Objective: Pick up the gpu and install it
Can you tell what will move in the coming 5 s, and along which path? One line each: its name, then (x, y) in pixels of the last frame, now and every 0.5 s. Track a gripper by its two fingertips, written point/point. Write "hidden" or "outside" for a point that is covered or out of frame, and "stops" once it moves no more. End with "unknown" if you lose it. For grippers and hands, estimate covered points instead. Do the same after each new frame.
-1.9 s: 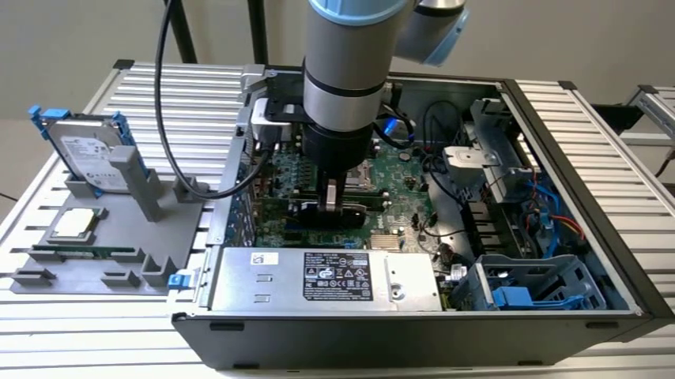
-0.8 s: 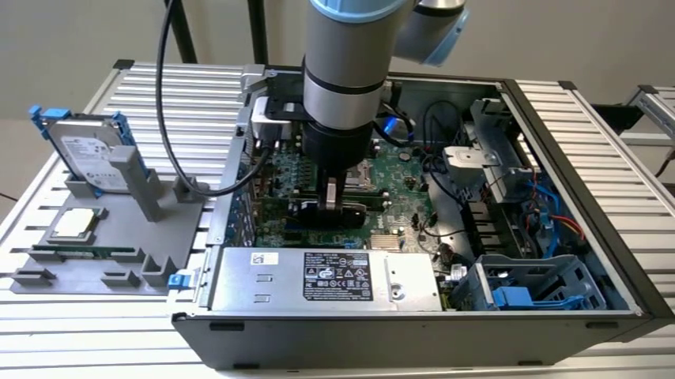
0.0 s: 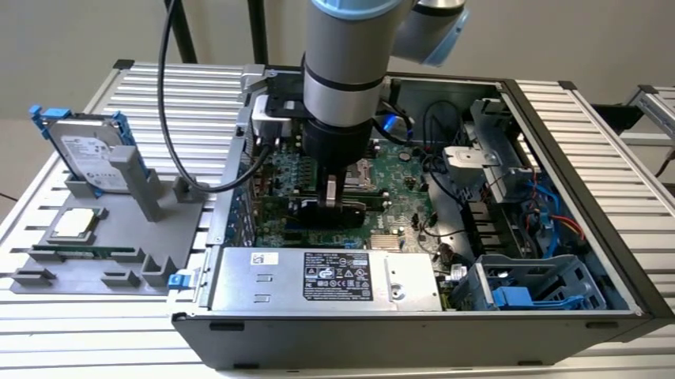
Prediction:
gripper: (328, 209)/(328, 209) (328, 210)/(328, 210) (325, 211)/(325, 211) (325, 211)/(325, 211) (324, 213)/(324, 213) (324, 214)/(324, 214) (324, 214)/(324, 214) (326, 181)/(324, 230) (327, 172)/(325, 221) (325, 199)/(325, 199) (325, 199)/(325, 199)

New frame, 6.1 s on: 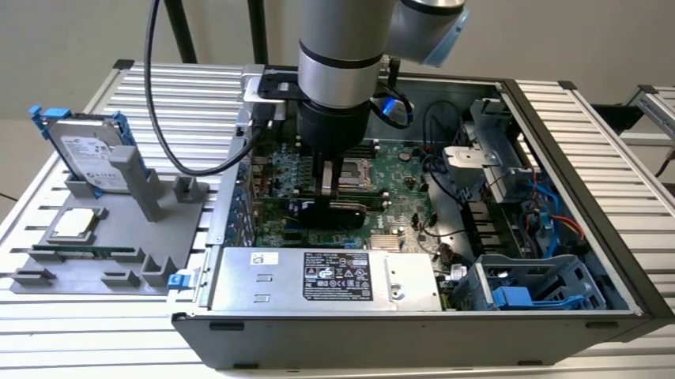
gripper: (325, 199)/(325, 199) (325, 199)/(325, 199) (325, 199)/(325, 199) (321, 198)/(321, 198) (316, 195)/(316, 195) (309, 194)/(309, 194) (303, 191)/(303, 191) (297, 190)/(297, 190) (290, 189)/(290, 189) (282, 188)/(282, 188) (276, 186)/(276, 186)

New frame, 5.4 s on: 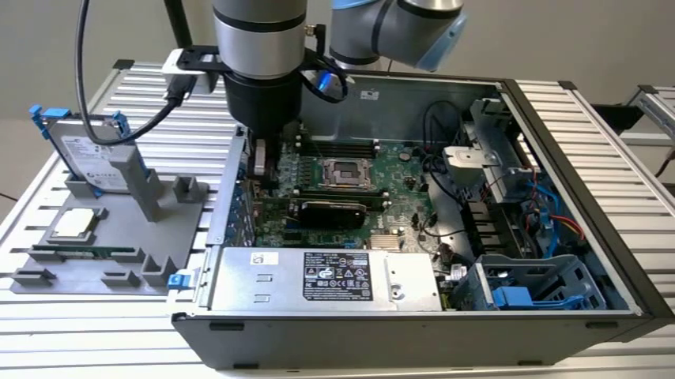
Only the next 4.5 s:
gripper: (271, 184)/(271, 184) (265, 182)/(265, 182) (262, 181)/(262, 181) stops

